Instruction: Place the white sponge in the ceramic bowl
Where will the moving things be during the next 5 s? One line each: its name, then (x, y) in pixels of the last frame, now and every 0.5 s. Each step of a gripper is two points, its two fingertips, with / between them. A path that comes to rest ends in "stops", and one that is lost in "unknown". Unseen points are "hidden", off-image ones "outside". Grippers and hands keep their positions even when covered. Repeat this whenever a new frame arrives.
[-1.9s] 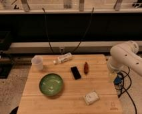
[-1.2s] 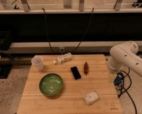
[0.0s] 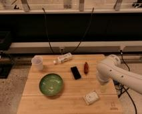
white sponge: (91, 98) (91, 98) (91, 98) (91, 98) (91, 98) (91, 98) (91, 98) (91, 97) (89, 96) (87, 94) (84, 93)
robot's right gripper: (102, 93)/(96, 77) (100, 96)/(92, 81) (99, 99)/(90, 85) (99, 102)/(90, 87) (99, 102)/(89, 88) (99, 103)/(89, 88) (99, 103)/(89, 89) (95, 99)/(91, 93) (94, 96)/(93, 94) (91, 93)/(90, 91) (86, 91)/(85, 89)

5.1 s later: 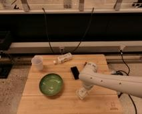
white sponge: (83, 92) (78, 91) (75, 92) (69, 91) (64, 91) (60, 90) (59, 90) (57, 90) stops
robot's right gripper: (86, 90)/(85, 89) (81, 89)/(80, 88) (77, 89)/(76, 88) (71, 89)/(70, 87) (66, 88)/(65, 87) (63, 87)/(62, 86) (61, 88)/(60, 87) (60, 87)/(58, 87) (59, 87)/(58, 87) (60, 88)/(57, 86) (60, 88)/(57, 87)

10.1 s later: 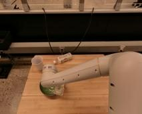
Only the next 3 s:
white sponge: (59, 89) (59, 88) (57, 86) (54, 85) (52, 85) (52, 86) (51, 86)
robot's right gripper: (61, 86)/(59, 85) (60, 85)/(59, 85) (58, 84)/(57, 83) (54, 83)/(53, 82) (53, 84)/(51, 83) (53, 84)/(49, 84) (57, 85)/(46, 83)

